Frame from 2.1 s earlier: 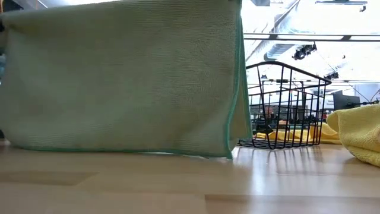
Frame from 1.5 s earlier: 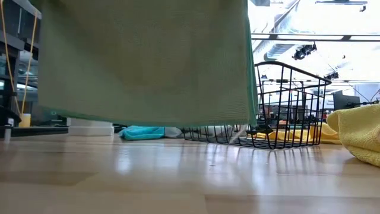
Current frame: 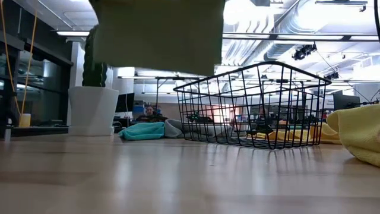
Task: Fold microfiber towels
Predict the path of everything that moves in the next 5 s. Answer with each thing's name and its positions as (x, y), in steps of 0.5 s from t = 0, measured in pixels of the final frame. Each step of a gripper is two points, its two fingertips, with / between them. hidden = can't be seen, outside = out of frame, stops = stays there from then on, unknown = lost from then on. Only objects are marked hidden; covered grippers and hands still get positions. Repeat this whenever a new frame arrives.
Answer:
green microfiber towel: (159, 31) (160, 70) (143, 91) (122, 124) (119, 137) (116, 140) (113, 126) (109, 128) (105, 130) (104, 132) (104, 142)
robot's left gripper: outside (91, 34)/(91, 34) (62, 32)/(62, 32) outside outside outside outside outside outside outside outside
robot's right gripper: (222, 1)/(222, 1) (239, 36)/(239, 36) (232, 37)/(232, 37) (244, 94)/(244, 94) (253, 121)/(253, 121) (271, 134)/(271, 134) (224, 71)/(224, 71) (209, 100)/(209, 100) (215, 107)/(215, 107) (215, 107)/(215, 108) (208, 104)/(220, 105)

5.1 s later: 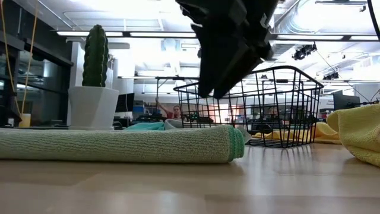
green microfiber towel: (104, 145) (104, 145) (103, 144) (102, 144) (102, 144) (102, 145) (102, 145) (118, 143) (145, 139) (128, 135) (110, 131)
robot's right gripper: (201, 96)/(215, 98) (260, 122)/(276, 121) (214, 141)/(239, 153) (201, 142)/(227, 157) (245, 124)/(269, 135) (211, 133)/(239, 150) (196, 138)/(224, 157) (209, 159)/(211, 159) (260, 129)/(260, 129) (242, 104)/(242, 104) (182, 60)/(182, 60)

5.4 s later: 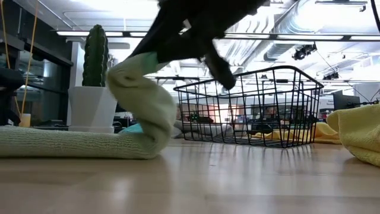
green microfiber towel: (95, 127) (76, 127) (59, 127) (50, 120) (50, 122) (50, 133) (50, 133) (51, 133) (52, 133) stops
robot's left gripper: outside outside outside outside outside outside outside (1, 47)/(1, 47) (19, 120)/(19, 120) (21, 122)/(21, 122) (15, 123)/(15, 123)
robot's right gripper: (129, 65)/(129, 65) (76, 85)/(76, 85) (40, 90)/(40, 90) (19, 74)/(19, 74) (16, 76)/(18, 78) outside/(22, 70) (68, 51)/(92, 67) (79, 90)/(103, 100) (102, 126)/(121, 129) (103, 85)/(123, 96) (115, 94)/(141, 119)

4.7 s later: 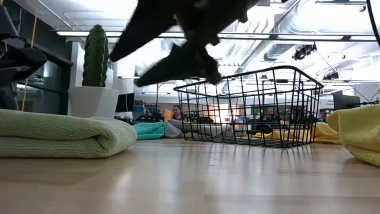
green microfiber towel: (55, 134) (53, 134) (53, 134) (47, 133) (50, 130) (127, 104) (188, 83) (199, 87) (218, 75) (229, 89) (239, 118)
black wire basket: (249, 108) (249, 108) (249, 108) (249, 108) (249, 108) (249, 108) (249, 108) (266, 109) (270, 109) stops
robot's left gripper: (18, 122)/(18, 122) (14, 124)/(14, 124) (16, 123)/(16, 123) (17, 123)/(17, 123) outside outside outside outside outside outside outside
robot's right gripper: (114, 62)/(138, 85) (119, 120)/(145, 142) (98, 124)/(123, 150) (91, 121)/(112, 144) (110, 116)/(111, 117) (193, 35)/(193, 35) (207, 60)/(207, 60) (222, 73)/(222, 73) (232, 54)/(232, 54) (245, 86)/(245, 86) (252, 101)/(252, 101)

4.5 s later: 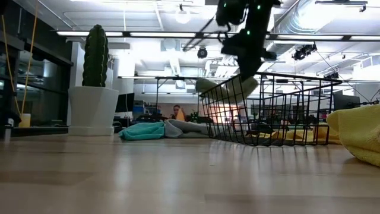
green microfiber towel: (229, 89) (239, 118) (240, 119) (242, 119) (250, 125) (252, 126) (252, 126) (252, 126) (252, 126) (252, 126) hidden
yellow microfiber towel: (361, 133) (361, 133) (361, 133) (361, 133) (361, 133) (361, 133) (361, 133) (361, 133) (361, 133) (318, 128) (211, 115)
robot's right gripper: (245, 86)/(245, 86) (252, 101)/(252, 101) (254, 104)/(254, 104) (252, 104)/(257, 103) (247, 75)/(256, 73) outside/(280, 21) outside outside outside outside (127, 17)/(127, 17)

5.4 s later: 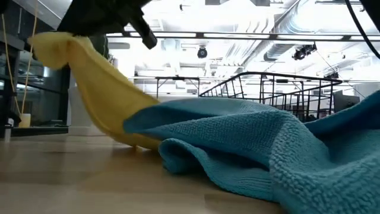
yellow microfiber towel: (126, 105) (129, 105) (129, 105) (129, 105) (127, 107) (125, 109) (124, 110) (126, 112) stops
blue microfiber towel: (284, 152) (280, 150) (275, 150) (271, 150) (270, 152) (270, 154) (296, 153) (339, 151) (365, 150) hidden (368, 100)
robot's left gripper: outside (35, 29)/(13, 21) (65, 41)/(46, 30) (67, 51)/(59, 46) (53, 53)/(52, 53) (38, 34)/(38, 34) (35, 35)/(35, 35) (29, 42)/(29, 42) (25, 44)/(25, 44) (30, 47)/(30, 47) (29, 50)/(29, 50)
robot's right gripper: (62, 34)/(62, 34) (73, 38)/(73, 38) (75, 32)/(75, 32) (74, 31)/(74, 31) (69, 29)/(70, 29) (146, 66)/(160, 72) (193, 154)/(197, 148) outside outside outside (346, 57)/(347, 57)

